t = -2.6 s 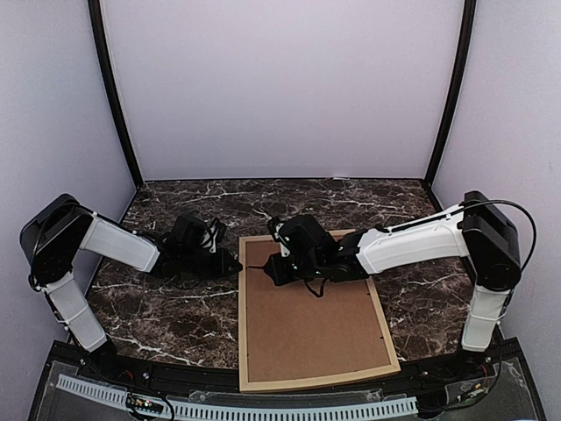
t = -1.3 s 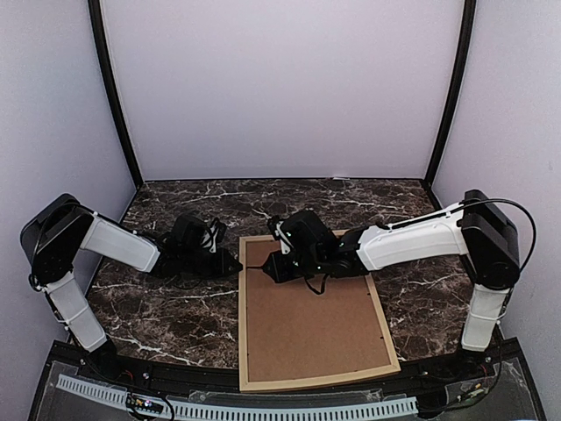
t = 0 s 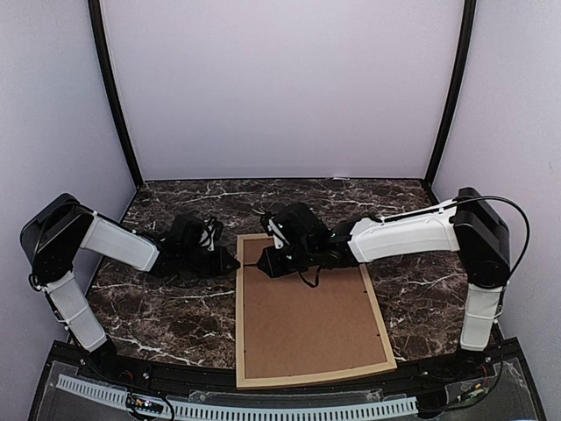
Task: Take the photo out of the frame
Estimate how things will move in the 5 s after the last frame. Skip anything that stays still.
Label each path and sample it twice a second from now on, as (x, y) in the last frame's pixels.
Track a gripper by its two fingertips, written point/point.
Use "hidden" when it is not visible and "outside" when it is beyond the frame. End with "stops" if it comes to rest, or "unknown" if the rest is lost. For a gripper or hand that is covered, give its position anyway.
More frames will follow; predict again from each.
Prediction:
wooden picture frame: (305, 292) (305, 292) (305, 292) (305, 292) (305, 292) (305, 292) (305, 292) (304, 288) (294, 282) (282, 281) (276, 282)
red-handled screwdriver: (266, 263) (286, 259) (305, 256) (323, 252) (333, 253) (341, 256) (340, 264) (334, 265) (331, 261) (328, 261) (327, 263)
robot's left gripper: (237, 268)/(240, 267) (237, 267)/(239, 266) (235, 267)/(240, 266) (229, 267)/(243, 265) (236, 253)/(253, 256) (277, 216)/(289, 227) (290, 227)/(299, 238) (292, 229)/(295, 233) (262, 226)/(265, 229) (229, 237)/(234, 238) (214, 255)/(221, 254)
robot's right gripper: (255, 267)/(262, 266) (256, 266)/(261, 263) (286, 259)/(291, 256) (318, 251)/(324, 249) (329, 254)/(335, 253) (337, 255)/(343, 254) (336, 261)/(342, 259) (328, 266)/(334, 264) (324, 260)/(331, 258) (322, 260)/(328, 258) (320, 265)/(326, 264)

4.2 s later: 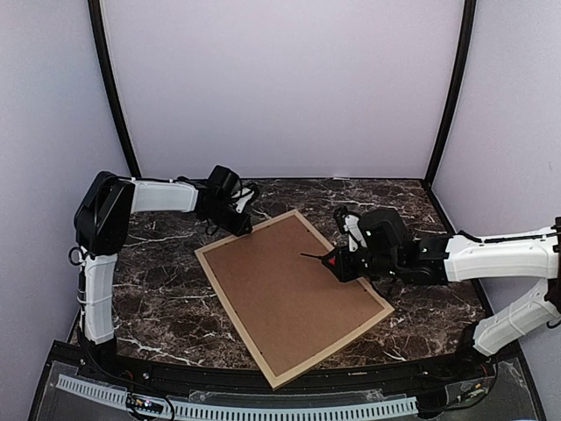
wooden picture frame: (288, 280) (277, 281) (276, 282) (276, 282) (276, 282) (276, 282) (276, 282) (272, 275) (266, 266) (283, 269) (304, 274)
robot's left gripper: (244, 230)/(248, 233) (216, 245)/(220, 245) (223, 267)/(233, 267) (232, 289)/(243, 290) (216, 276)/(229, 278) (194, 252)/(214, 256) (205, 247)/(217, 249) (203, 247)/(211, 248) (186, 250)/(193, 250) (194, 273)/(201, 273) (223, 295)/(229, 294)
robot's right gripper: (324, 260)/(330, 258) (321, 262)/(328, 260) (320, 265)/(326, 263) (319, 263)/(325, 261) (324, 258)/(330, 257) (332, 256)/(338, 255) (333, 260)/(340, 259) stops

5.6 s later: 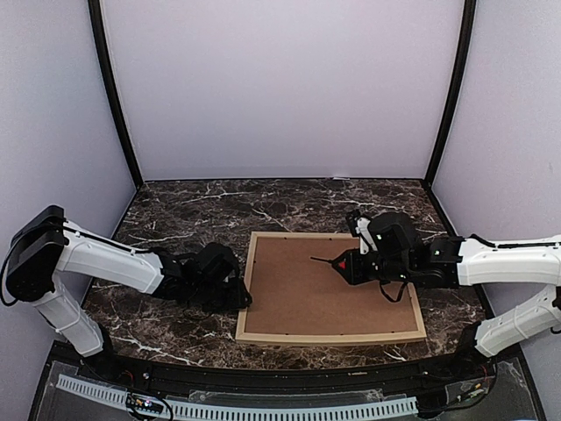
red-handled screwdriver: (339, 263) (320, 274) (301, 286) (285, 296) (281, 301) (279, 304) (279, 304) (279, 304) (280, 302) (279, 299) (278, 295)
robot's left gripper: (236, 304)/(251, 301) (230, 295)/(250, 296) (223, 306)/(234, 307) (230, 303)/(236, 302) (235, 304)/(241, 303) (238, 306)/(243, 306) (239, 307)/(243, 307) (240, 307)/(244, 307) (243, 303)/(246, 303) stops
robot's right gripper: (334, 263)/(340, 262) (335, 263)/(341, 262) (312, 286)/(318, 284) (277, 297)/(283, 295) (276, 303)/(282, 301) (275, 307)/(280, 304) (273, 307)/(279, 305) (273, 307)/(279, 305) (274, 306)/(280, 303) (273, 301)/(279, 299) (270, 298)/(276, 295)

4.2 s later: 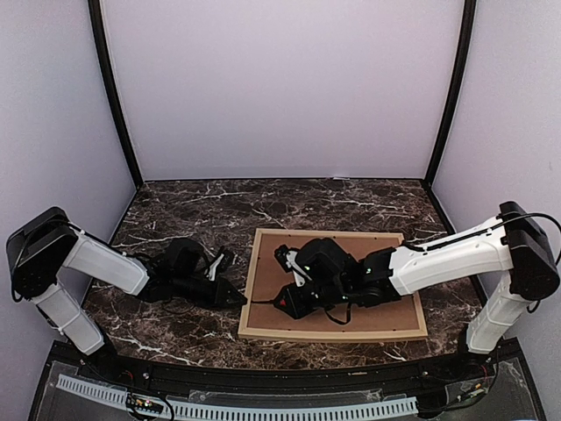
red-handled screwdriver: (280, 302) (279, 297) (277, 295) (276, 293) (273, 289) (276, 292) (278, 295) stops
robot's right gripper: (274, 305)/(280, 302) (272, 299)/(278, 296) (269, 297)/(276, 294) (268, 296)/(274, 293) (263, 292)/(269, 288) (271, 298)/(277, 294) (277, 299)/(283, 296) stops

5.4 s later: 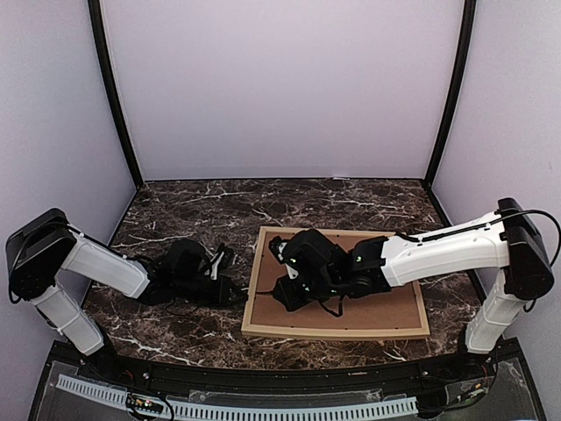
red-handled screwdriver: (280, 292) (282, 295) (281, 296) (281, 296) (280, 296) (280, 296) (279, 295) (278, 295) (301, 285) (314, 280) (322, 280)
robot's left gripper: (246, 299)/(247, 299) (246, 299)/(247, 299) (246, 299)/(247, 299) (246, 299)/(247, 299) (247, 299)/(247, 299) (247, 299)/(248, 299) (247, 299)/(248, 299) (247, 299)/(248, 299) (238, 302)/(240, 302) (233, 283)/(244, 283) (247, 270)/(263, 271)
robot's right gripper: (275, 294)/(281, 291) (277, 297)/(284, 294) (276, 298)/(282, 295) (275, 299)/(281, 297) (273, 300)/(280, 297) (272, 300)/(278, 297) (270, 299)/(276, 297) (270, 299)/(277, 297) (293, 288)/(299, 286) (316, 282)/(323, 280) (320, 283)/(327, 281)

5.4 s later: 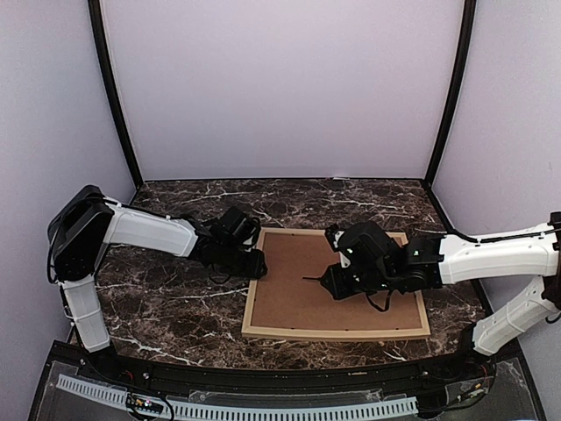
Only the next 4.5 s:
wooden picture frame: (333, 277) (335, 276) (321, 280) (313, 282) (311, 284) (325, 284) (339, 284) stops
red-handled screwdriver: (328, 280) (326, 279) (323, 283) (320, 284) (317, 283) (317, 282) (317, 281) (309, 288) (299, 294) (298, 284)
robot's left gripper: (252, 271)/(266, 272) (253, 268)/(261, 269) (235, 276)/(242, 276) (221, 286)/(227, 285) (226, 288)/(232, 286) (248, 288)/(255, 286) (241, 300)/(259, 296) (226, 285)/(240, 283) (238, 293)/(247, 292) (240, 285)/(249, 283)
robot's right gripper: (322, 281)/(329, 279) (321, 279)/(328, 278) (318, 284)/(325, 282) (311, 284)/(318, 282) (311, 283)/(318, 281) (312, 281)/(318, 280) (312, 282)/(318, 280) (303, 287)/(309, 286) (293, 295)/(299, 294) (292, 284)/(299, 282)

